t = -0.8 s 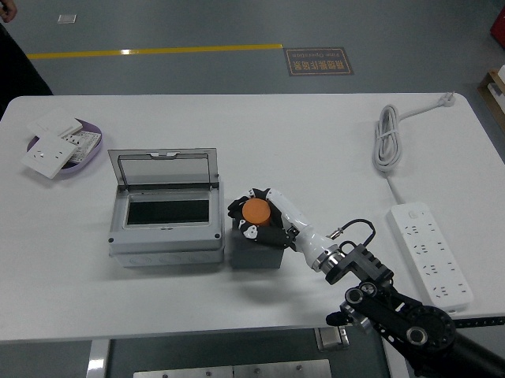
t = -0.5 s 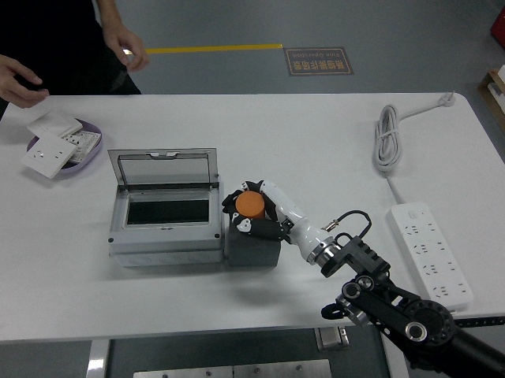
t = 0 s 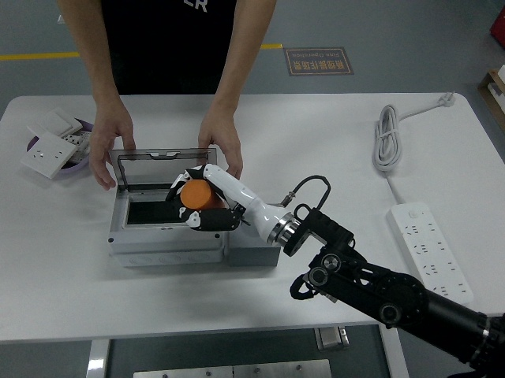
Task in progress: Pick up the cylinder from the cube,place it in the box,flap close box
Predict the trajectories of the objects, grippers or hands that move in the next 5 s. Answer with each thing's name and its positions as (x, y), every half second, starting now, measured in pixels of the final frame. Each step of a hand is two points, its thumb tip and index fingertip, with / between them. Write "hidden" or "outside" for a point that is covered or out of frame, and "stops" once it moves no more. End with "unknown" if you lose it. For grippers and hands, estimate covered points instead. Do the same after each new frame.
orange cylinder: (202, 198) (163, 218) (174, 207) (180, 197) (182, 193) (166, 213) (162, 218) stops
gray box with transparent hinged lid: (166, 209) (166, 209) (166, 209) (168, 211) (168, 211) (168, 211) (168, 211) (168, 212) (168, 215) (169, 221) (169, 221)
black and white robot hand: (181, 210)/(174, 187) (141, 237)/(133, 203) (152, 223)/(144, 198) (158, 214)/(150, 189) (157, 206)/(150, 184) (150, 224)/(143, 194) (114, 193)/(107, 155) (129, 183)/(124, 147) (155, 189)/(150, 155) (161, 225)/(152, 190) (186, 217)/(178, 186)
human hand on the left: (131, 154)/(113, 186) (140, 153)/(116, 187) (141, 150)/(117, 187) (143, 151)/(117, 191) (144, 151)/(118, 191) (144, 150)/(118, 191) (144, 151)/(116, 189) (144, 152)/(116, 189) (144, 154)/(116, 190) (143, 156)/(115, 190) (92, 109)/(78, 139)
human hand on the right: (202, 153)/(233, 178) (197, 151)/(223, 183) (195, 149)/(223, 184) (196, 149)/(225, 180) (197, 149)/(226, 179) (198, 149)/(226, 180) (199, 148)/(226, 180) (200, 148)/(225, 184) (200, 150)/(226, 186) (198, 155)/(228, 183) (156, 125)/(177, 145)

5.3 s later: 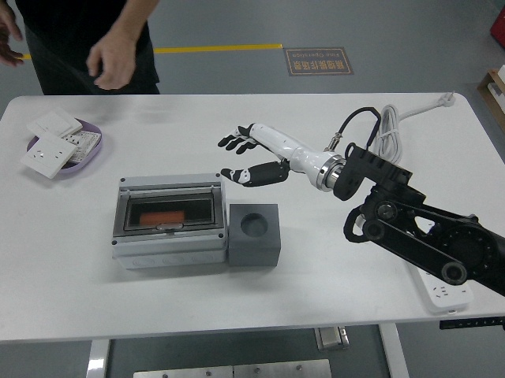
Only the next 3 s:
black and white robot hand: (222, 172)/(219, 145) (299, 138)/(301, 119) (352, 114)/(354, 100) (365, 104)/(370, 88) (370, 104)/(380, 85) (371, 108)/(381, 91) (369, 112)/(379, 97)

